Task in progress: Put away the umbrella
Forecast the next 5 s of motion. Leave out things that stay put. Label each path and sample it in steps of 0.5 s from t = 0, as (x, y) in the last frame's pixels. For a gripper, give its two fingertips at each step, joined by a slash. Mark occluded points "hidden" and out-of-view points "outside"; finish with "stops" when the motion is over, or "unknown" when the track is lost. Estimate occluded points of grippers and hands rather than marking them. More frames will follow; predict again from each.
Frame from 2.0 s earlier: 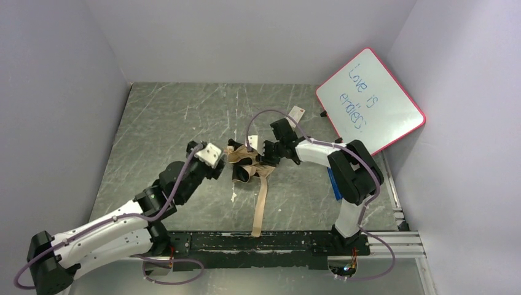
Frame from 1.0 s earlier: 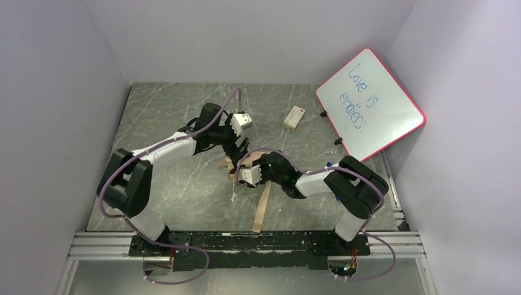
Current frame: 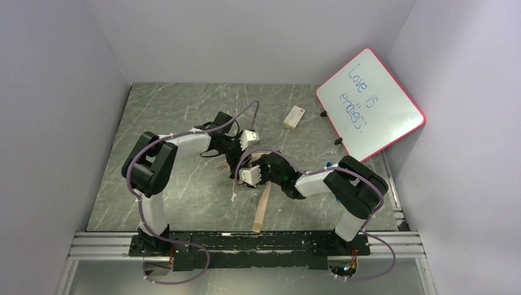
robot's right gripper: (263, 164)/(262, 157) (263, 164)/(262, 157) (263, 172)/(264, 156) (262, 177)/(273, 162) (269, 179)/(283, 177) (264, 180)/(279, 179) (266, 180)/(270, 179) (267, 183)/(268, 182) (259, 192)/(259, 192) (256, 195)/(256, 195) (254, 195)/(254, 195)

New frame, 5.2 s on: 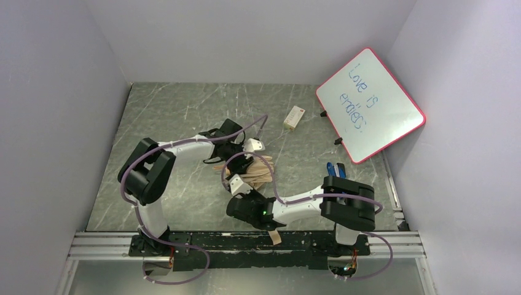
beige folding umbrella: (250, 173) (253, 171) (255, 170) (255, 170) (257, 169) (260, 169) (259, 169) (258, 169) (257, 170) (256, 166) (252, 167)
robot's left gripper: (243, 167)/(245, 174) (246, 163)/(248, 170) (247, 162)/(249, 170) (248, 162)/(250, 170) (249, 161)/(251, 169) (253, 159)/(255, 168) (252, 161)/(253, 168) (252, 161)/(252, 168) (252, 162)/(252, 169) (245, 153)/(248, 170) (214, 135)/(227, 148)
robot's right gripper: (254, 196)/(255, 195) (238, 212)/(242, 208) (239, 224)/(246, 215) (247, 198)/(259, 188) (287, 156)/(302, 157) (280, 129)/(295, 125) (271, 145)/(274, 129) (265, 167)/(265, 151) (268, 173)/(268, 161) (267, 170)/(267, 165) (267, 168)/(267, 162)

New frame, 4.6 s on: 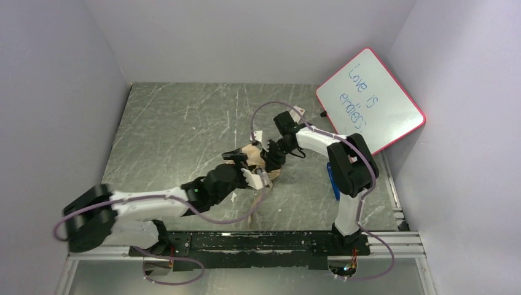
robot's left gripper: (242, 149)/(249, 167) (210, 132)/(224, 144) (238, 129)/(245, 147) (246, 151)/(247, 167) (247, 161)/(248, 177) (249, 164)/(249, 174) (250, 167)/(249, 174) (249, 166)/(249, 174) stops
robot's right gripper: (267, 170)/(268, 165) (265, 167)/(266, 161) (263, 167)/(264, 161) (263, 168)/(263, 162) (263, 169)/(263, 163) (263, 169)/(263, 163) (263, 174)/(264, 164) (260, 178)/(269, 164) (262, 188)/(277, 184) (252, 207)/(267, 204) (259, 207)/(259, 207)

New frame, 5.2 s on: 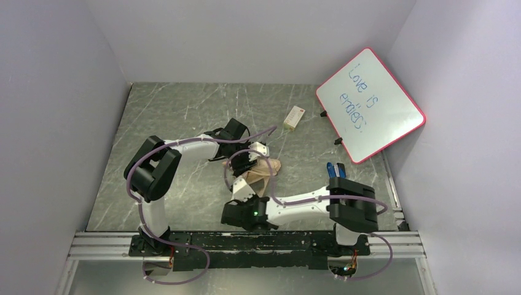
robot's right gripper: (258, 206)/(258, 206) (258, 213)/(258, 213) (264, 221)/(264, 221) (265, 226)/(265, 222) (261, 232)/(263, 225) (249, 236)/(253, 226) (271, 183)/(280, 181) (298, 147)/(309, 150) (291, 153)/(300, 155) (274, 180)/(289, 180) (269, 173)/(285, 172)

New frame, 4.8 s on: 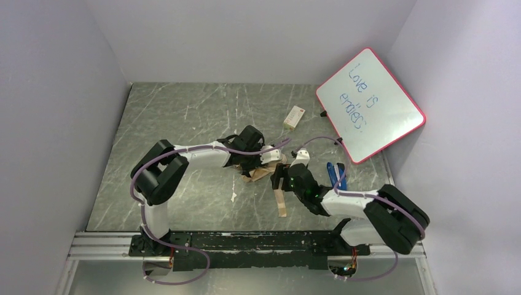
robot's right gripper: (271, 176)/(288, 175) (270, 170)/(278, 169) (272, 171)/(273, 171) (267, 176)/(267, 176) (259, 182)/(259, 182) (262, 187)/(262, 187) (257, 193)/(259, 192) (250, 204)/(257, 199) (258, 205)/(269, 200) (290, 170)/(303, 174) (287, 136)/(300, 137)

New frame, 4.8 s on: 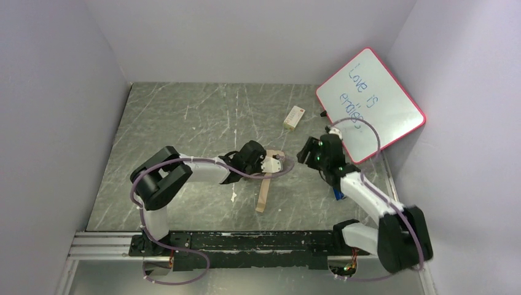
beige folding umbrella: (260, 164) (259, 166) (258, 167) (258, 168) (258, 168) (258, 167) (256, 168) (253, 169) (249, 172) stops
robot's left gripper: (253, 155)/(254, 163) (252, 159)/(252, 165) (252, 161)/(252, 167) (252, 161)/(251, 167) (252, 162)/(251, 168) (250, 161)/(250, 169) (239, 145)/(250, 162) (208, 128)/(226, 141) (244, 135)/(249, 157) (251, 155)/(250, 172) (249, 163)/(248, 178)
robot's right gripper: (297, 155)/(310, 159) (277, 126)/(288, 119) (277, 152)/(277, 139) (270, 165)/(269, 150) (271, 169)/(270, 156) (271, 168)/(271, 166) (270, 168)/(271, 166) (268, 169)/(268, 166) (266, 171)/(266, 168) stops

